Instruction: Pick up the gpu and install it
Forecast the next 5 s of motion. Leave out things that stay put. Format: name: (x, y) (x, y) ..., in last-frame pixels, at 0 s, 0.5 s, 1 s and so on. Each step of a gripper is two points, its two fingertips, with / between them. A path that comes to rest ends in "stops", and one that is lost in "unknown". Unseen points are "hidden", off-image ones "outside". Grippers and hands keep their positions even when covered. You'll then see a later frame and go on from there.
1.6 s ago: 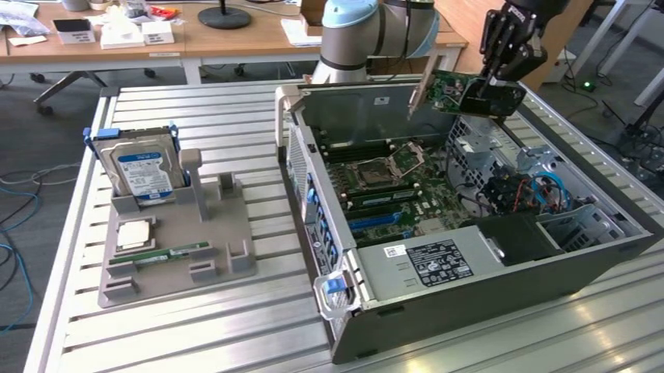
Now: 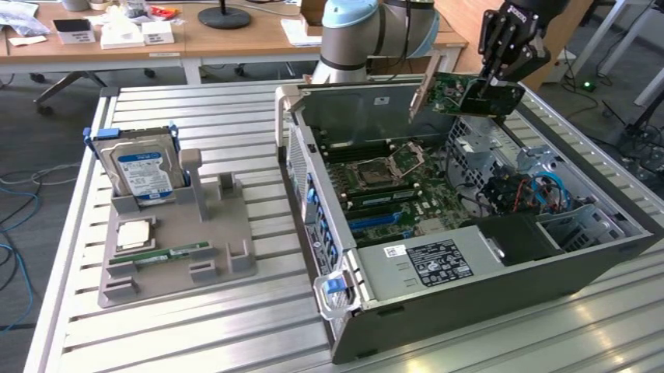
green graphics card with metal bracket: (469, 94) (469, 94) (469, 95) (468, 96) (466, 99) (465, 101) (463, 104) (462, 106) (461, 108) stops
gripper: (481, 89)/(485, 96) (481, 89)/(485, 96) (480, 89)/(485, 96) (480, 90)/(485, 96) (480, 90)/(486, 97) (479, 91)/(485, 98) (476, 94)/(482, 101) (473, 98)/(479, 104) (470, 101)/(476, 108) stops

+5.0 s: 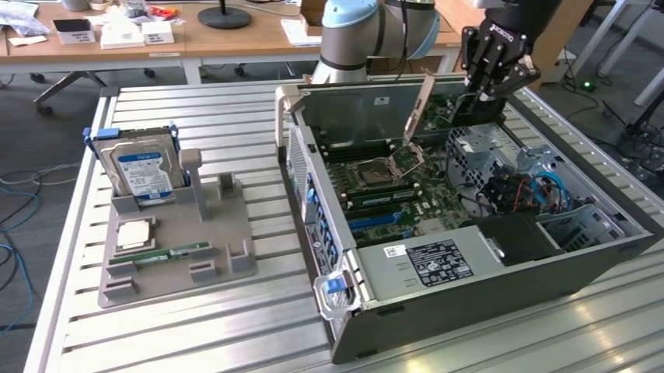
green graphics card with metal bracket: (458, 112) (455, 113) (453, 114) (453, 114) (453, 114) (453, 115) (450, 116) (445, 118) (441, 119) (437, 120) (433, 122)
gripper: (467, 103)/(474, 109) (464, 105)/(470, 112) (463, 106)/(469, 112) (462, 106)/(469, 113) (462, 106)/(468, 113) (462, 107)/(468, 113) (459, 107)/(465, 114) (454, 109)/(460, 115) (450, 110)/(456, 117) (447, 111)/(453, 118) (444, 112)/(450, 119)

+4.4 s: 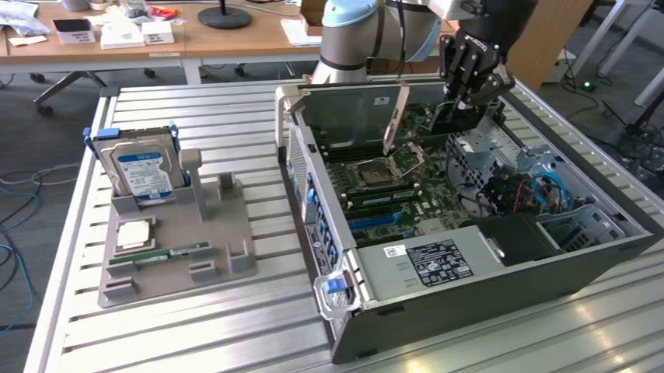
green graphics card with metal bracket: (438, 120) (434, 122) (430, 123) (424, 125) (420, 127) (417, 129) (415, 131) (413, 133) (410, 134) (407, 135) (405, 137)
gripper: (447, 111)/(453, 118) (444, 112)/(450, 118) (440, 113)/(445, 120) (435, 115)/(441, 121) (431, 116)/(437, 123) (427, 117)/(433, 124) (425, 120)/(430, 127) (423, 122)/(428, 129) (421, 124)/(426, 131) stops

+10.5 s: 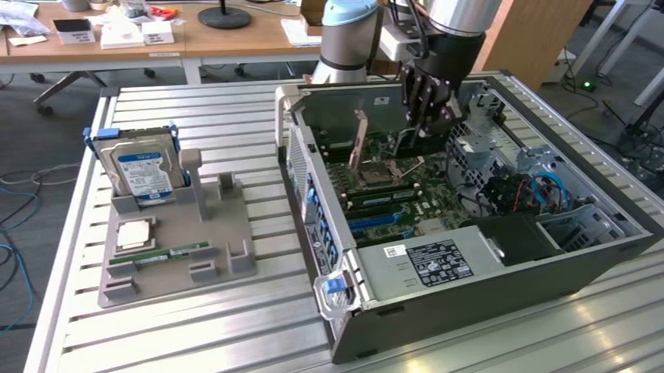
green graphics card with metal bracket: (399, 147) (399, 148) (399, 150) (399, 151) (399, 153) (399, 155) (400, 156) (401, 158) (403, 161) stops
gripper: (411, 137)/(416, 144) (411, 138)/(416, 145) (412, 140)/(417, 147) (412, 142)/(417, 149) (411, 144)/(416, 152) (411, 146)/(416, 153) (411, 147)/(416, 154) (412, 149)/(417, 156) (415, 152)/(420, 159) stops

